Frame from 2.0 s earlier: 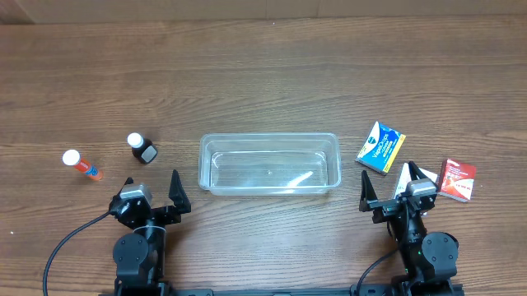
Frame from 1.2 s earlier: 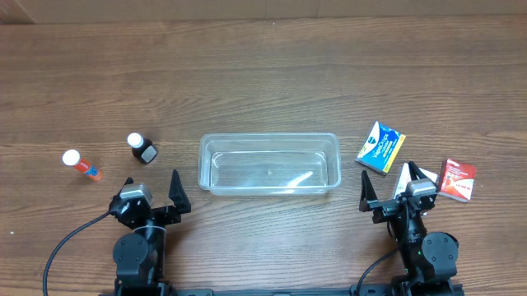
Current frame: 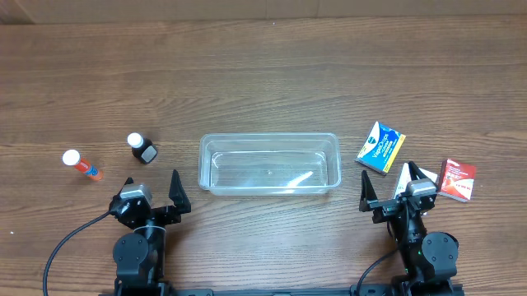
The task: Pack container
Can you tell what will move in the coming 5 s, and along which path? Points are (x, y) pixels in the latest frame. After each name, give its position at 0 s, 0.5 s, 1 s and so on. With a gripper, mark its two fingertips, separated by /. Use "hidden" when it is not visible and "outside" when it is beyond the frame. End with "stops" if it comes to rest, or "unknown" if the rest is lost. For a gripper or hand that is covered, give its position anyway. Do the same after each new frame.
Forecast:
dark bottle with white cap: (142, 148) (142, 148) (142, 148) (142, 148) (142, 148) (142, 148) (142, 148) (142, 148) (143, 152) (159, 143) (200, 147)
robot's left gripper: (133, 180)/(175, 173) (133, 180)/(175, 173) (133, 180)/(174, 172) (113, 162)/(160, 150) (113, 137)/(164, 129) (115, 125)/(158, 120) (122, 143)/(160, 135) (133, 146)/(152, 142) (137, 147)/(147, 144) (159, 137)/(170, 133) (206, 147)/(215, 140)
robot's right gripper: (365, 172)/(409, 164) (365, 172)/(409, 164) (365, 172)/(408, 164) (369, 152)/(413, 150) (367, 132)/(412, 133) (367, 132)/(412, 134) (363, 134)/(406, 135) (363, 134)/(406, 136) (363, 135)/(406, 137) (369, 139)/(414, 141) (372, 143)/(418, 145)

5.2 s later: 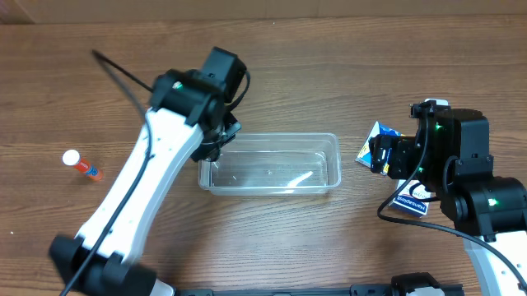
orange tube with white cap: (82, 165) (82, 165) (82, 165) (82, 165) (82, 165) (82, 165) (82, 165) (82, 165) (81, 158) (77, 139) (204, 145)
robot's left gripper: (208, 148)/(217, 141) (223, 151)/(231, 145) (221, 155)/(229, 148) (208, 161)/(233, 140) (201, 157)/(236, 134) (93, 152)/(140, 122) (49, 172)/(82, 136) (72, 180)/(99, 154) (83, 173)/(90, 165) (84, 149)/(93, 142) (197, 157)/(207, 155)

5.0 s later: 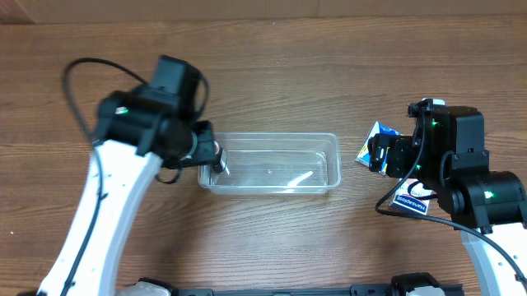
orange tube with white cap: (204, 145) (212, 166) (214, 171) (213, 171) stops
robot's left gripper: (197, 157)/(207, 155) (214, 174)/(224, 173) (212, 177)/(222, 175) (211, 179)/(221, 177) (204, 181)/(228, 175) (186, 147)/(223, 140) (93, 141)/(143, 114) (97, 131)/(146, 112) stops
robot's right gripper: (370, 144)/(416, 146) (371, 144)/(416, 147) (370, 144)/(416, 147) (370, 145)/(416, 147) (371, 145)/(416, 147) (371, 144)/(416, 147) (372, 126)/(416, 135) (375, 141)/(411, 155) (370, 135)/(405, 148) (371, 135)/(405, 148) (370, 142)/(401, 154)

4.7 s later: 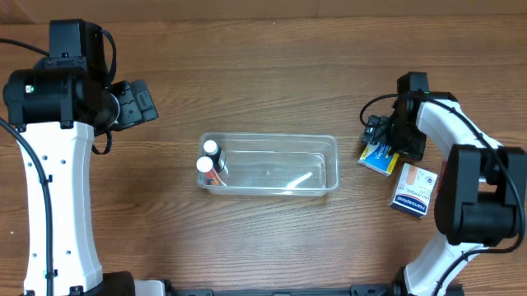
blue and yellow VapoDrops box: (382, 150) (383, 151) (383, 132) (342, 152) (316, 166) (308, 169) stops
robot's right gripper: (368, 141)/(402, 154) (372, 143)/(398, 153) (368, 116)/(399, 125) (302, 139)/(335, 138) (300, 154)/(333, 154) (296, 154)/(335, 154) (362, 114)/(408, 127) (406, 160)/(446, 180) (390, 178)/(427, 195) (389, 178)/(426, 194) (380, 176)/(416, 191)

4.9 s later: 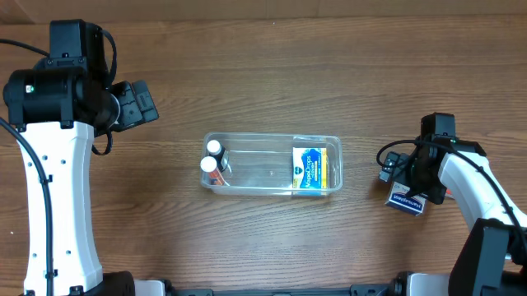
white and navy Hansaplast box: (409, 188) (398, 185) (397, 185) (397, 186) (397, 187) (396, 188) (393, 177) (359, 140) (282, 153) (279, 161) (279, 164)
robot's right gripper: (383, 176)/(419, 192) (377, 175)/(408, 188) (376, 174)/(408, 188) (385, 161)/(422, 177) (379, 178)/(414, 195) (380, 183)/(408, 197) (384, 182)/(410, 195) (331, 135)/(361, 138) (267, 160)/(295, 158) (265, 163)/(295, 161) (264, 168)/(293, 166)

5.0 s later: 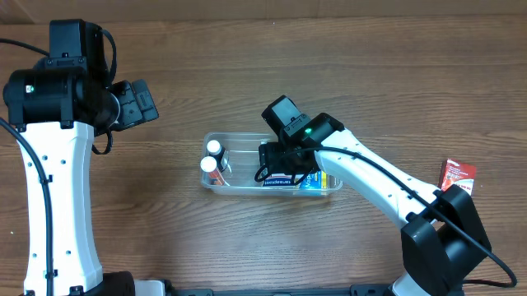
small red box: (457, 180) (457, 180) (457, 180) (457, 180) (457, 180) (456, 180) (455, 180) (452, 179) (447, 165) (402, 147) (326, 148)
robot's right gripper: (264, 168)/(293, 166) (257, 171)/(294, 169) (277, 154)/(318, 152) (432, 109)/(472, 138) (454, 153)/(493, 176) (444, 163)/(481, 184) (441, 166)/(476, 187) (435, 172)/(462, 189) (435, 169)/(458, 185) (391, 133)/(418, 140) (302, 151)/(329, 149)

